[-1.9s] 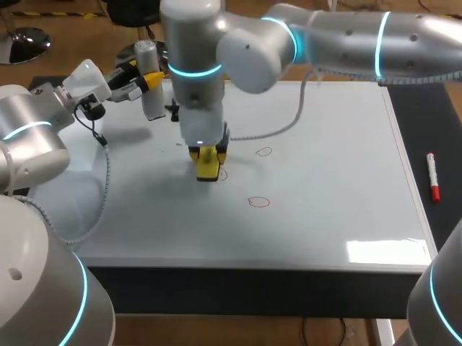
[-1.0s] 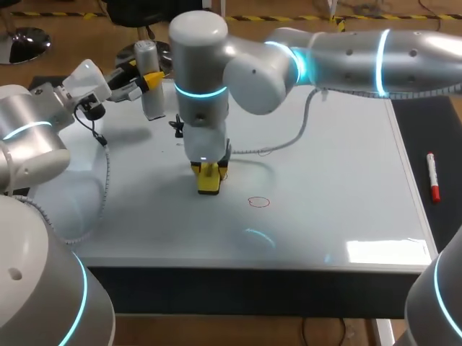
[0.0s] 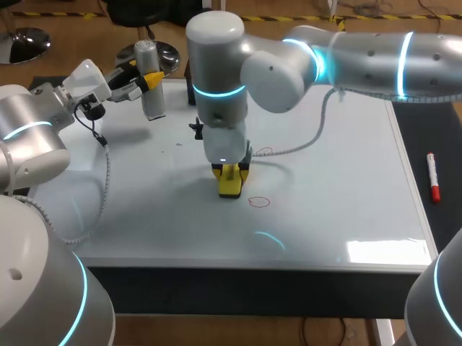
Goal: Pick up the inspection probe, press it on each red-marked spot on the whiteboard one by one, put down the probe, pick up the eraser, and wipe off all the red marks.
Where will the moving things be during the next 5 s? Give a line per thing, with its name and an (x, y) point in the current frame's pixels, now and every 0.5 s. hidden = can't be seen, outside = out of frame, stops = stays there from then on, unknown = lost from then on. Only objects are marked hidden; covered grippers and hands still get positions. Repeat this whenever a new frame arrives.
yellow whiteboard eraser: (230, 180) (230, 156) (224, 150) (218, 168) (221, 175) (228, 176) (232, 165) (246, 140) (275, 127) (313, 114) (334, 115)
robot's right gripper: (233, 178) (231, 155) (226, 148) (216, 170) (222, 174) (231, 175) (232, 163) (246, 140) (278, 127) (315, 114) (338, 114)

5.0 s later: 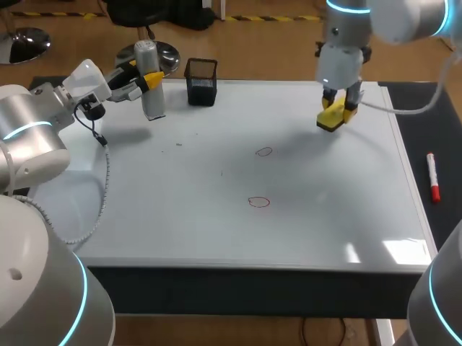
yellow whiteboard eraser: (334, 115) (346, 116) stops
grey cylindrical inspection probe: (150, 81) (150, 81) (150, 81) (153, 81) (186, 81) (213, 91) (240, 101) (263, 110) (266, 114) (269, 117) (268, 120)
robot's left gripper: (150, 68) (151, 67) (150, 67) (154, 67) (188, 68) (220, 70) (253, 84) (268, 100) (273, 105) (274, 106) (271, 110)
robot's right gripper: (338, 114) (350, 116) stops

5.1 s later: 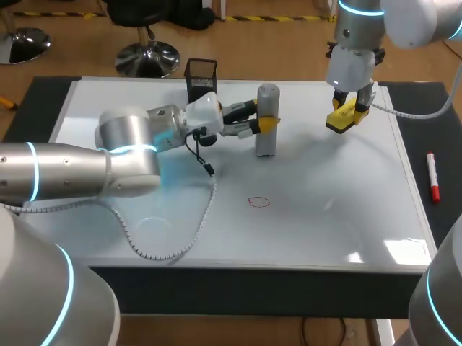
yellow whiteboard eraser: (345, 116) (345, 116) (345, 116) (345, 116) (345, 116) (345, 116) (345, 116) (345, 116) (345, 116) (320, 121) (295, 125)
grey cylindrical inspection probe: (267, 120) (263, 120) (262, 120) (264, 115) (248, 106) (232, 96) (211, 88) (192, 86) (181, 87) stops
robot's left gripper: (271, 111) (266, 113) (266, 113) (267, 105) (257, 93) (237, 84) (212, 77) (192, 74) (181, 76) stops
robot's right gripper: (349, 116) (349, 116) (349, 116) (349, 116) (349, 116) (349, 116) (349, 116) (349, 116) (349, 116) (347, 115) (307, 117)

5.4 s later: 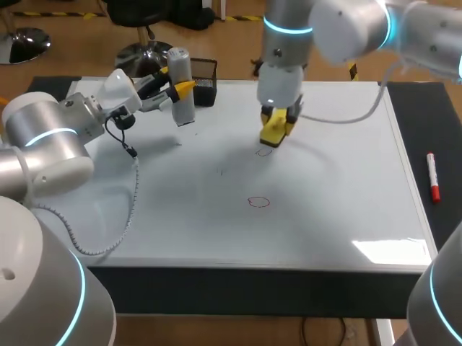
yellow whiteboard eraser: (275, 129) (259, 139) (251, 148) (262, 153) (279, 153) (285, 137) (296, 129) (318, 119) (325, 112) stops
grey cylindrical inspection probe: (181, 87) (181, 87) (181, 87) (181, 87) (181, 87) (181, 87) (181, 87) (181, 87) (181, 87) (181, 87) (193, 92)
robot's right gripper: (279, 127) (260, 144) (253, 147) (264, 152) (283, 154) (285, 135) (295, 129) (324, 118) (328, 112) stops

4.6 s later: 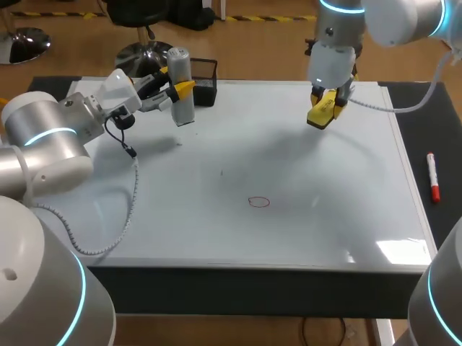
grey cylindrical inspection probe: (181, 87) (196, 93) (217, 108) (241, 135) (255, 156) (265, 171) (266, 173) (267, 173) (264, 173) stops
robot's left gripper: (181, 75) (191, 77) (219, 94) (244, 124) (262, 153) (270, 160) (272, 163) (272, 163) (269, 166) stops

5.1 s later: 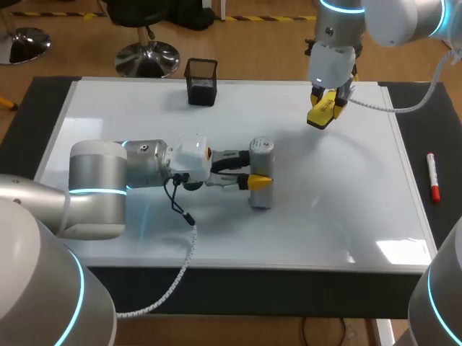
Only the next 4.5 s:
yellow whiteboard eraser: (324, 110) (324, 110) (324, 110) (324, 110) (324, 110) (324, 110) (317, 113) (306, 118) (281, 135) (254, 167)
grey cylindrical inspection probe: (261, 173) (262, 161) (245, 138) (223, 125) (204, 113) (190, 111) (184, 110) stops
robot's left gripper: (266, 166) (266, 154) (247, 130) (225, 113) (202, 104) (186, 100) stops
robot's right gripper: (328, 110) (328, 110) (328, 110) (328, 110) (328, 110) (328, 110) (328, 110) (316, 112) (283, 133) (256, 168)

